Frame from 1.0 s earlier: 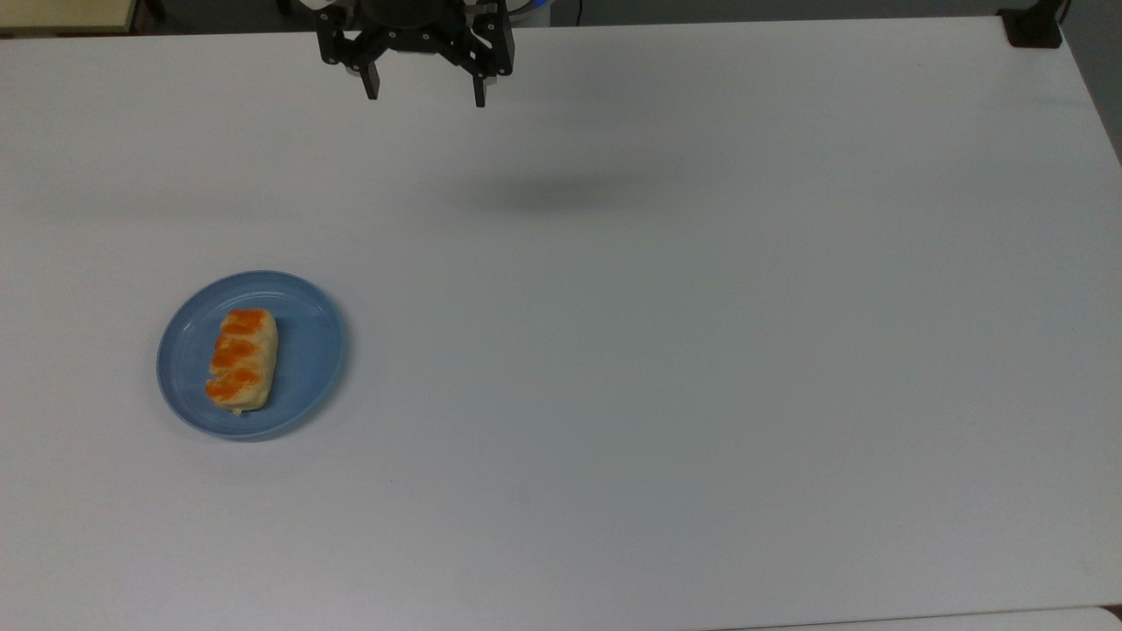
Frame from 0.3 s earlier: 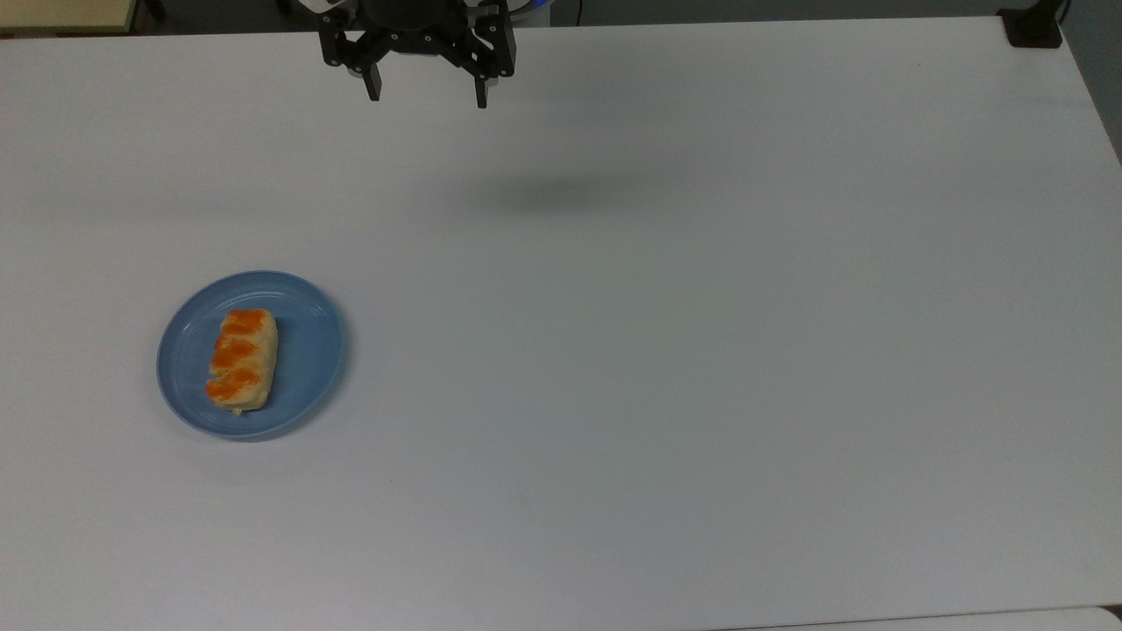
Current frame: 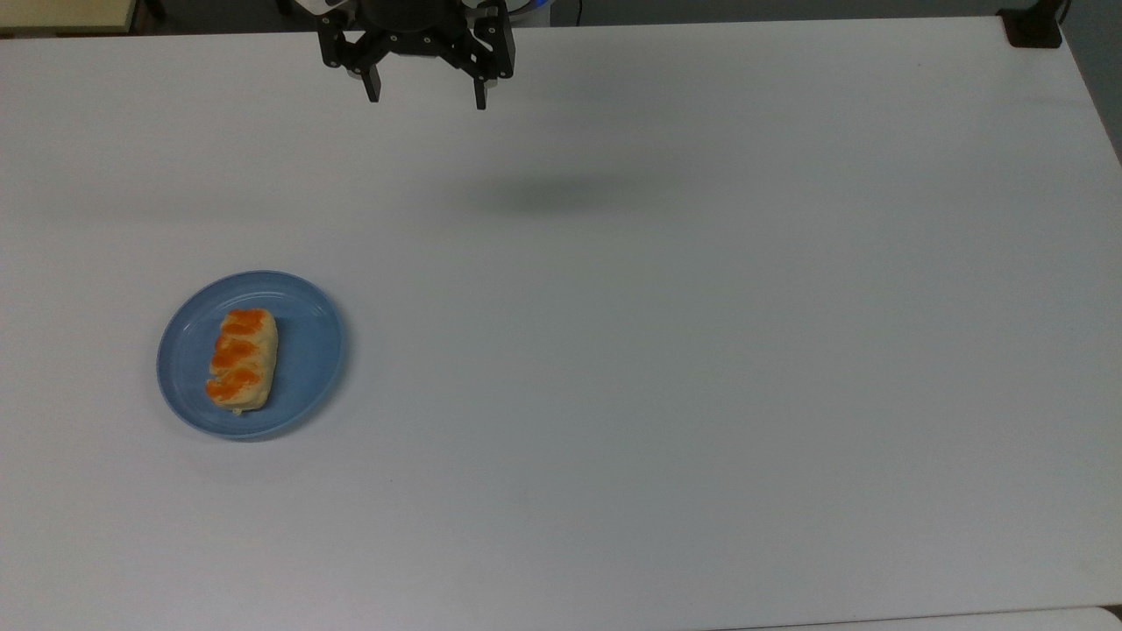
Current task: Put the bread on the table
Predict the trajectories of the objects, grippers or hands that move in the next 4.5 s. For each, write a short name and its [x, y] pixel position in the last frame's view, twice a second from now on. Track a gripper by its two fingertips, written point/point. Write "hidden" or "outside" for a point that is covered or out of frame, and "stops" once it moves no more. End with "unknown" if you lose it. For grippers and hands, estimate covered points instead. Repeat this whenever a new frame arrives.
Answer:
golden toasted bread: [242, 359] [242, 359] [242, 359] [242, 361] [255, 363] [364, 316] [627, 231] [704, 162] [721, 156] [721, 151]
gripper: [382, 95]/[479, 103] [329, 155]/[424, 164] [196, 293]/[282, 312] [192, 332]/[267, 352] [228, 358]/[268, 367] [352, 311]/[397, 315] [615, 224]/[656, 218] [695, 155]/[732, 148] [697, 153]/[760, 149] [669, 153]/[743, 153]

